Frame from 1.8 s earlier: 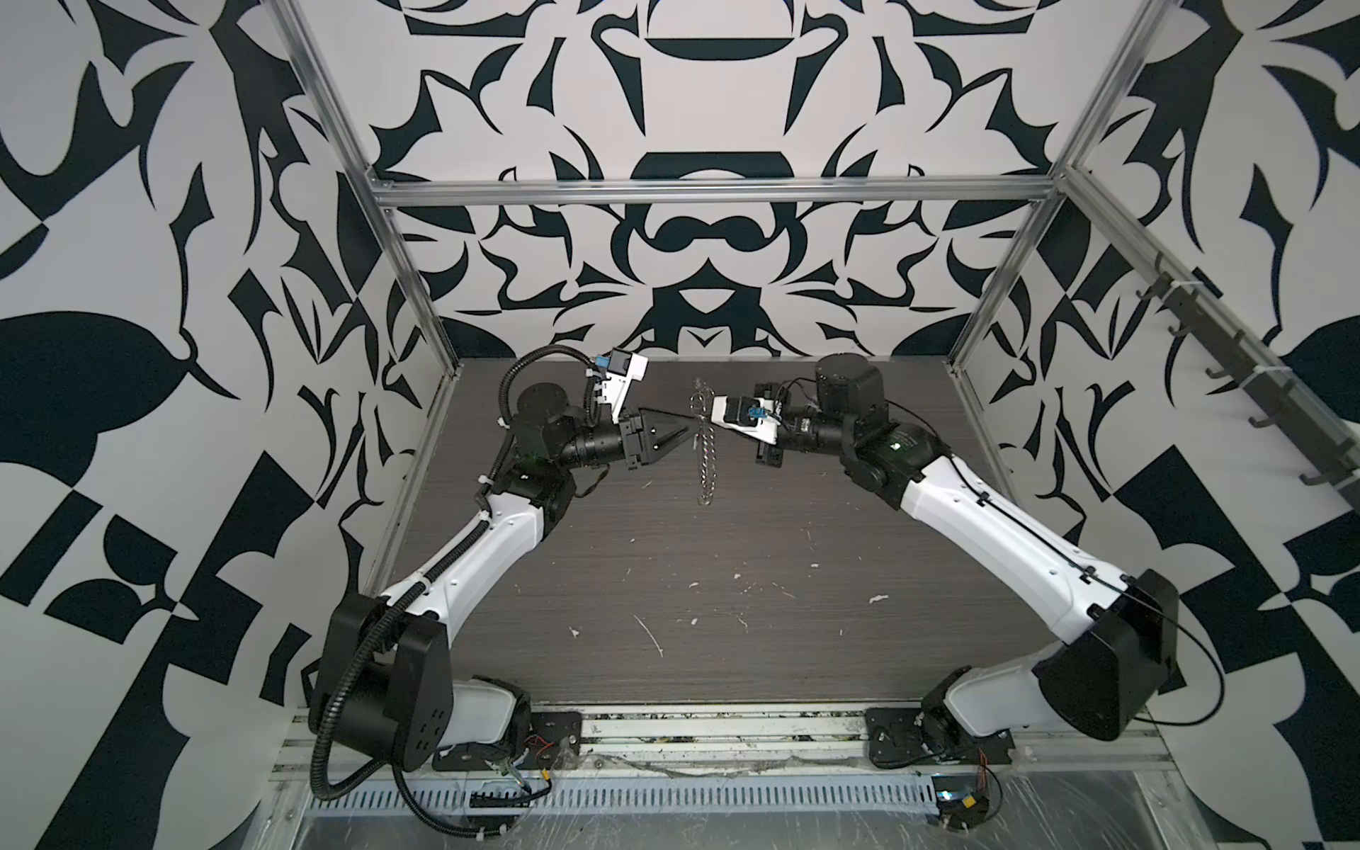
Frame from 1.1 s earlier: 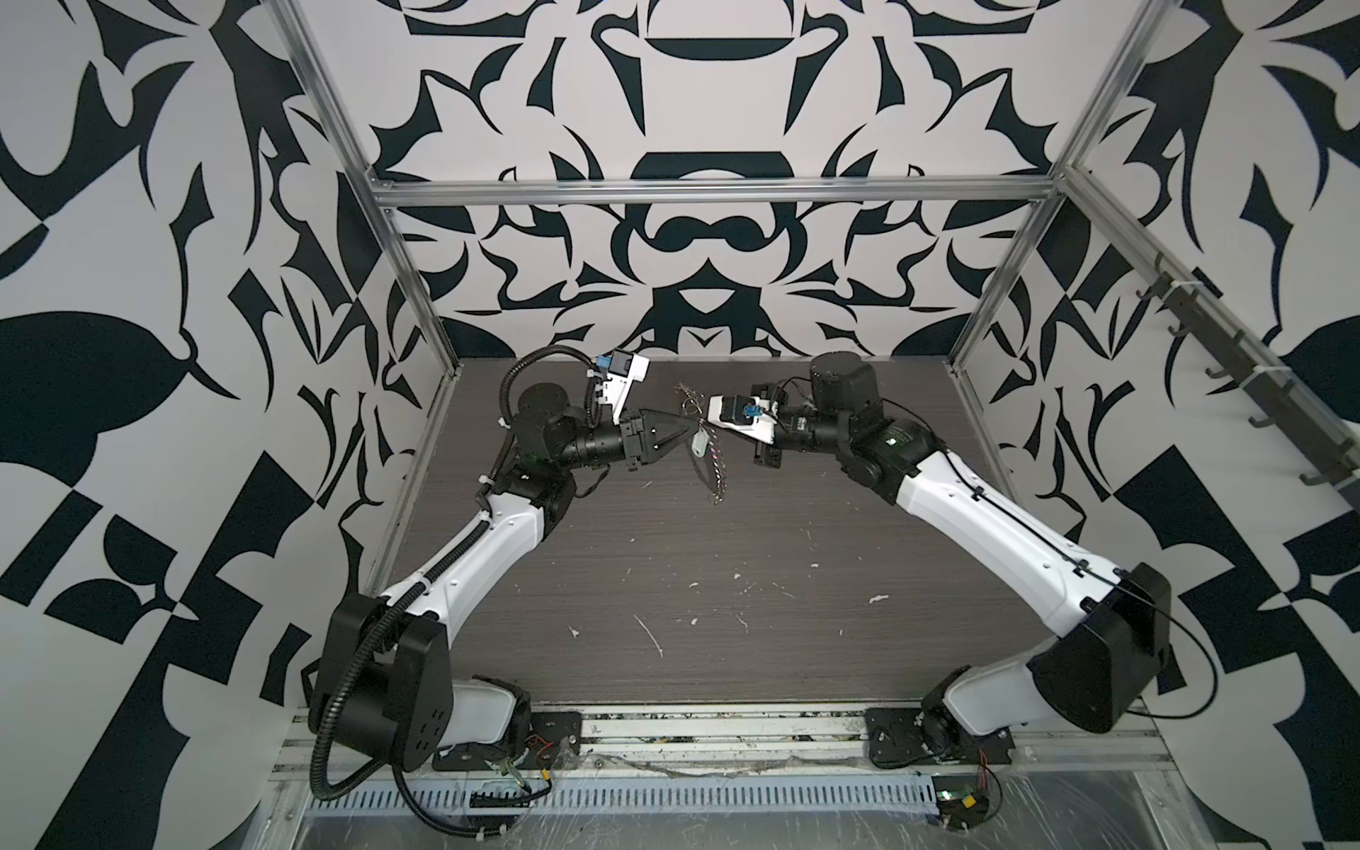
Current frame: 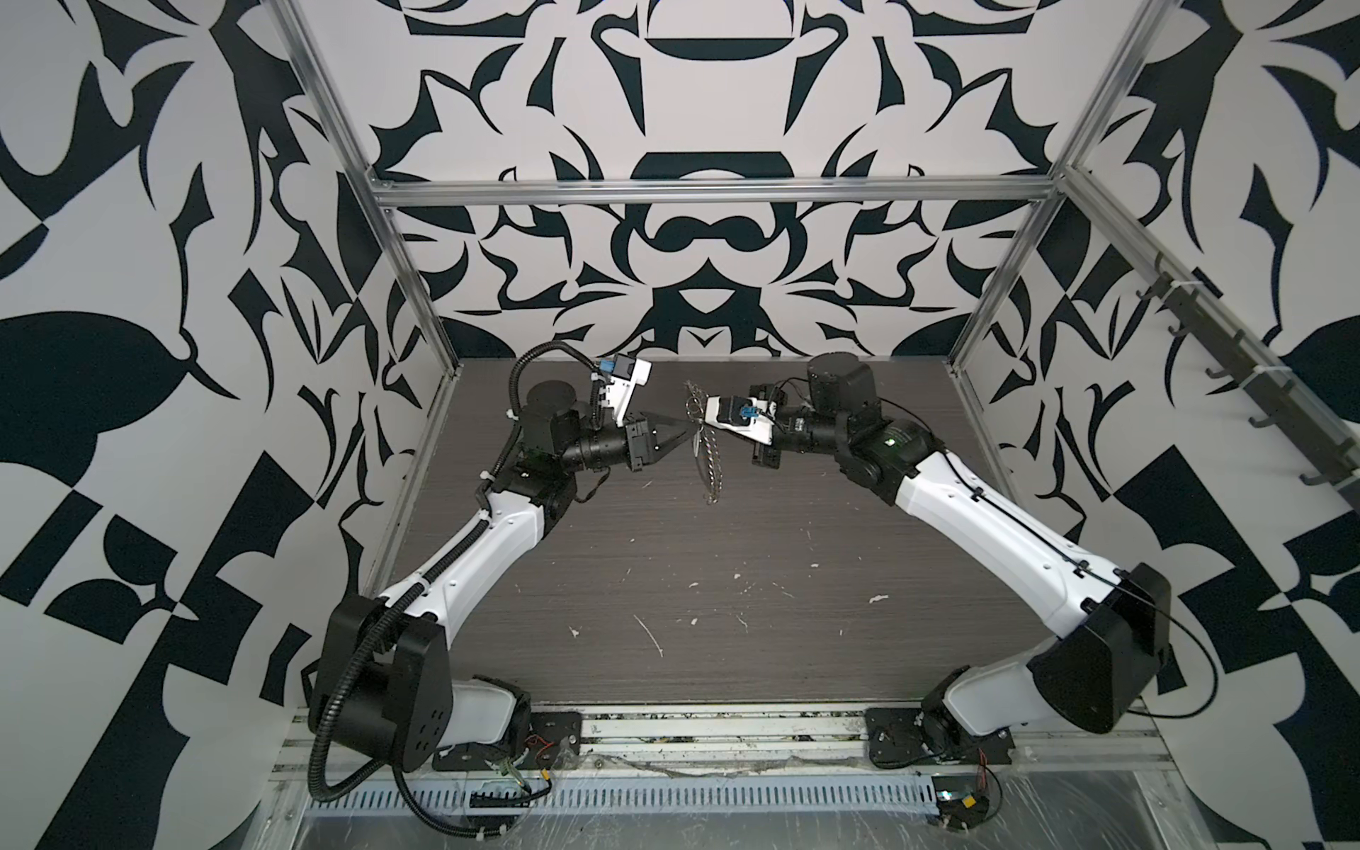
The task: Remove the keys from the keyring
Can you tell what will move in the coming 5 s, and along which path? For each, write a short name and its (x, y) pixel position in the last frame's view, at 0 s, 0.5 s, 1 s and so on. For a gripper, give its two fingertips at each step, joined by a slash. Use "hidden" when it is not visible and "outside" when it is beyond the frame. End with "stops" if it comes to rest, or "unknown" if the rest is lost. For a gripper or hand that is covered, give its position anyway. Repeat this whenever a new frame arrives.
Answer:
large metal keyring plate with small rings: (703, 442) (703, 440) (693, 444) (683, 456) (688, 467) stops
key with pale tag: (699, 440) (695, 433) (684, 431) (669, 442) stops
robot's left gripper: (694, 427)/(694, 427) (686, 419)/(686, 419) (681, 416)/(681, 416) (672, 428)/(672, 428) stops
robot's right gripper: (705, 423)/(705, 423) (707, 418)/(707, 418) (704, 422)/(704, 422) (703, 436)/(707, 419) (700, 443)/(703, 426) (688, 448)/(691, 433) (691, 441)/(694, 422) (691, 443)/(693, 428) (684, 445)/(686, 433) stops

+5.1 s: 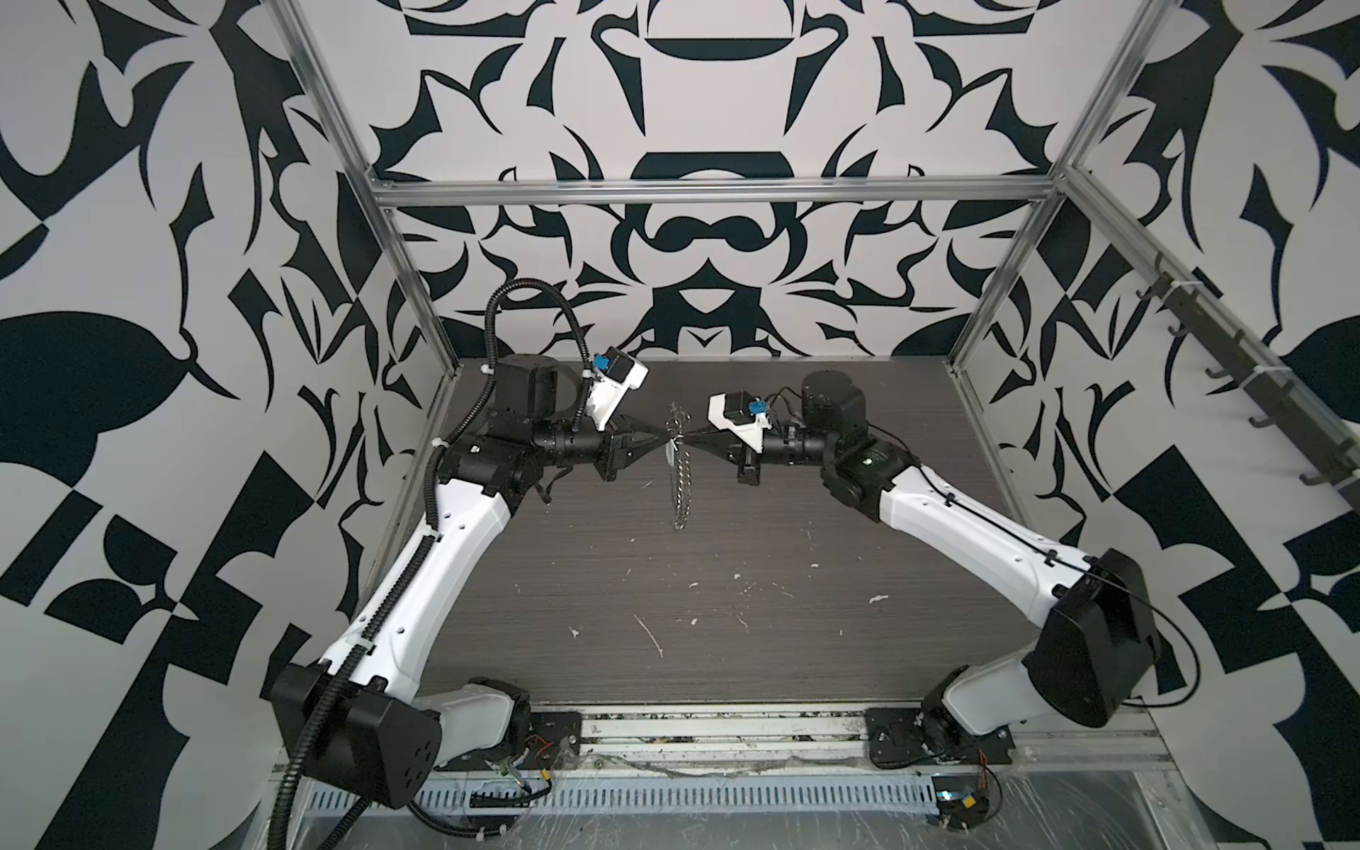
large metal keyring plate with small rings: (678, 465) (686, 442) (682, 433) (686, 421) (691, 399) (697, 375) (710, 372) (705, 428) (729, 462) (771, 510) (808, 535)
key with pale tag: (672, 450) (678, 433) (678, 423) (680, 406) (684, 393) (692, 376) (695, 357) (677, 360) (652, 413) hidden hidden
robot's left gripper: (666, 435)/(666, 435) (669, 425)/(669, 425) (670, 414)/(670, 414) (672, 400)/(672, 400) (681, 383)/(681, 383) (693, 368)/(693, 368) (694, 343)/(694, 343) (675, 345)/(675, 345) (647, 403)/(647, 403) (617, 467)/(617, 467) (592, 513)/(592, 513)
robot's right gripper: (687, 437)/(687, 437) (693, 418)/(693, 418) (690, 406)/(690, 406) (686, 389)/(686, 389) (692, 375)/(692, 375) (698, 359)/(698, 359) (711, 355)/(711, 355) (705, 402)/(705, 402) (728, 436)/(728, 436) (776, 486)/(776, 486) (821, 506)/(821, 506)

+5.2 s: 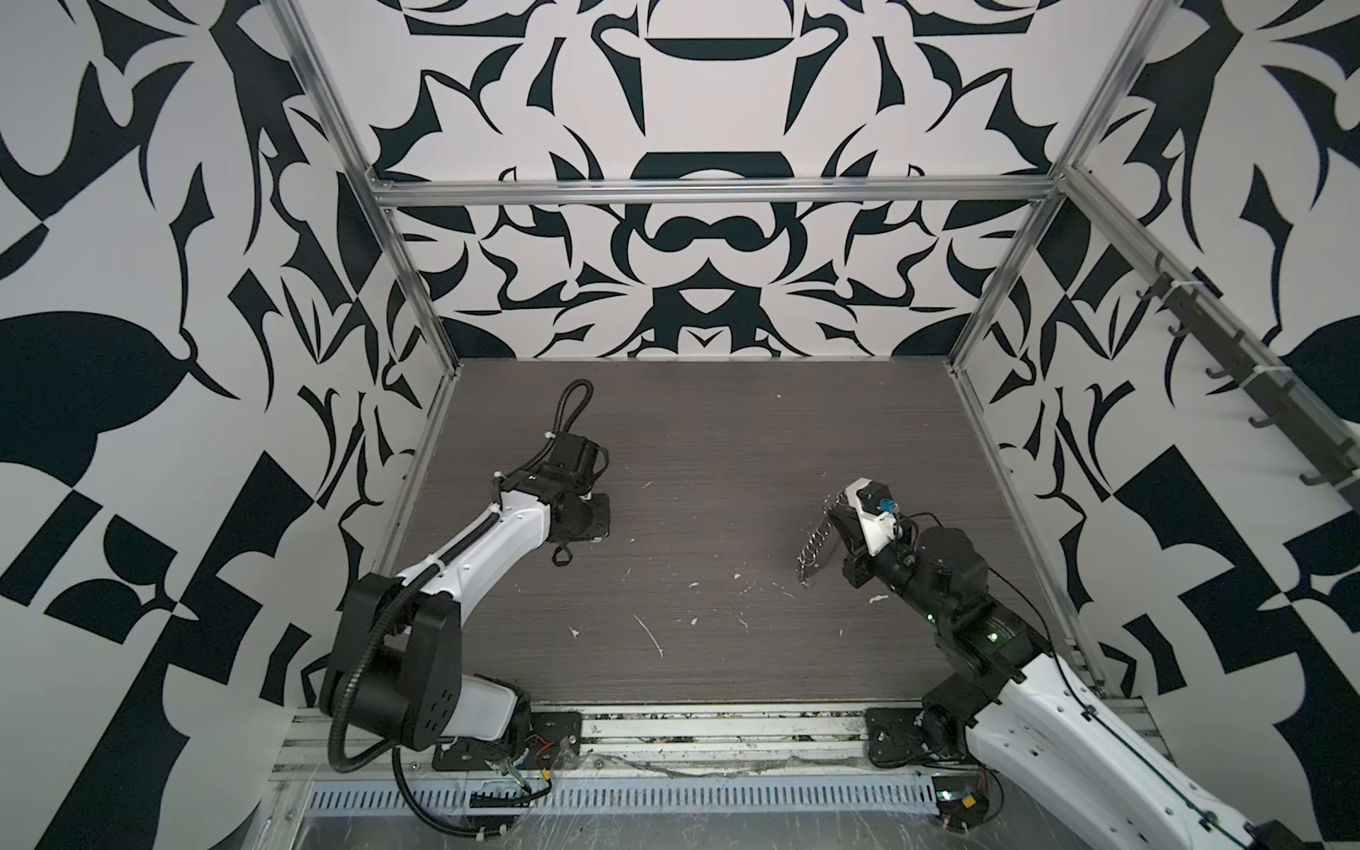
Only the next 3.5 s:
large metal keyring plate with small rings: (820, 540) (831, 538) (841, 537) stops
robot's left gripper: (591, 524)/(591, 524) (582, 502)/(604, 501) (589, 472)/(614, 472) (592, 469)/(618, 469) (574, 457)/(624, 456) (532, 450)/(587, 452) (496, 471)/(553, 464) (475, 503)/(528, 490)
robot's right gripper: (830, 511)/(830, 511) (840, 514)/(840, 514) (866, 522)/(866, 522) (872, 503)/(872, 503) (849, 489)/(899, 482) (869, 499)/(922, 501) (865, 496)/(917, 499) (859, 486)/(911, 488)

